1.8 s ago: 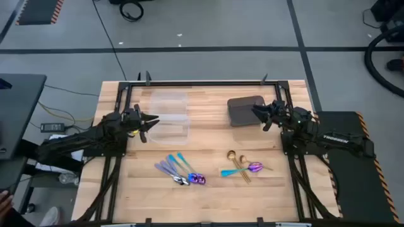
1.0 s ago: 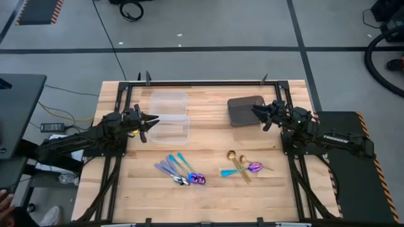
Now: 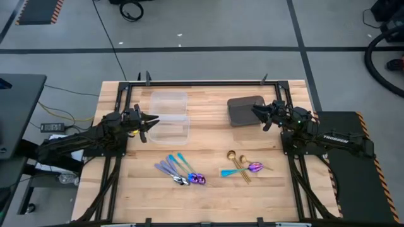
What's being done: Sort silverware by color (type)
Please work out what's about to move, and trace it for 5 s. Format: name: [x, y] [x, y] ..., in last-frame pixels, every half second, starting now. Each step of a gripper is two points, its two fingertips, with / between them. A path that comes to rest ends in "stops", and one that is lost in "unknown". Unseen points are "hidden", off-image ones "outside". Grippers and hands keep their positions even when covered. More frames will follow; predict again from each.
robot's left gripper: [159, 117]/[160, 121] [159, 117]/[160, 121] [159, 117]/[159, 119] [155, 108]/[156, 109] [159, 125]/[158, 128] [163, 129]/[162, 133] [165, 127]/[165, 133] stops
robot's right gripper: [251, 109]/[253, 106] [251, 109]/[253, 106] [251, 109]/[253, 106] [254, 105]/[255, 102] [246, 113]/[247, 110] [233, 129]/[234, 125] [234, 156]/[235, 152] [241, 169]/[241, 165] [244, 169]/[244, 166] [247, 166]/[247, 162] [249, 159]/[250, 155]

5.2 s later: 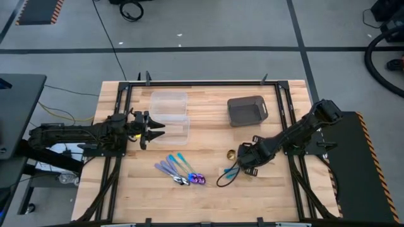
small gold spoon: hidden [256, 160] [256, 160] hidden hidden hidden [249, 117] [249, 119] [248, 120] [247, 120] hidden
robot's right gripper: [250, 159]/[251, 155] [250, 160]/[252, 155] [249, 157]/[249, 157] [240, 144]/[240, 144] [242, 127]/[242, 127] [243, 113]/[243, 113] [240, 109]/[240, 108] [244, 110]/[244, 110] [243, 112]/[244, 110] [239, 115]/[240, 112] [232, 137]/[232, 134]

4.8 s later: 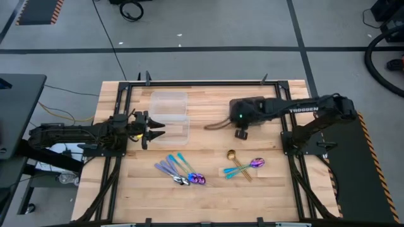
robot's left gripper: [165, 126]/[165, 132] [167, 128]/[167, 135] [173, 141]/[172, 147] [179, 149]/[178, 157] [183, 156]/[181, 164] [188, 160]/[185, 167] [191, 163]/[188, 169] [192, 161]/[188, 168] [193, 166]/[189, 171] [192, 167]/[190, 169] [195, 165]/[194, 166]
robot's right gripper: [234, 125]/[235, 121] [230, 154]/[231, 150] [233, 161]/[233, 157] [245, 156]/[245, 152] [242, 162]/[243, 158] [240, 159]/[241, 155] [239, 159]/[240, 155] [238, 159]/[239, 155] stops

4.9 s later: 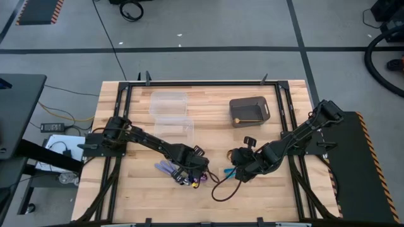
iridescent spoon with teal handle: [193, 169] [190, 156] [186, 142] [182, 129] [179, 131] [176, 129] hidden hidden hidden hidden hidden
robot's left gripper: [192, 166]/[192, 166] [200, 160]/[199, 161] [191, 143]/[191, 144] [181, 132]/[181, 133] [178, 132]/[178, 132] [174, 126]/[174, 127] [170, 129]/[170, 129] [175, 132]/[174, 132] [177, 135]/[177, 136] [179, 133]/[176, 139] [187, 156]/[183, 162]
robot's right gripper: [235, 159]/[236, 155] [239, 158]/[240, 154] [233, 155]/[235, 151] [225, 154]/[227, 150] stops

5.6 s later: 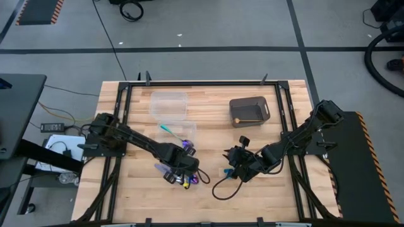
iridescent spoon with blue handle: [185, 171] [185, 171] [185, 172] [186, 167] [186, 166] [184, 158] [181, 153] [180, 148] [179, 143] [179, 137] [179, 135]
robot's left gripper: [186, 165]/[183, 170] [183, 169]/[182, 172] [184, 169]/[183, 169] [184, 165]/[184, 165] [183, 162]/[182, 163] [180, 157]/[179, 157] [177, 152]/[177, 153] [177, 151]/[177, 152] [176, 150]/[176, 151] [171, 135]/[171, 136] [173, 130]/[173, 131]

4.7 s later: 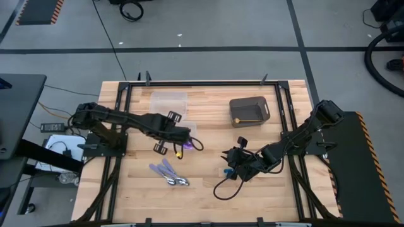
robot's left gripper: [173, 132]/[172, 133] [172, 131]/[171, 131] [172, 130]/[172, 131] [174, 132]/[173, 133] [176, 134]/[176, 135] [177, 134]/[176, 136] [177, 134]/[174, 137] [177, 148]/[174, 152] [176, 159]/[174, 164] [179, 166]/[176, 172] [179, 172]/[176, 178]

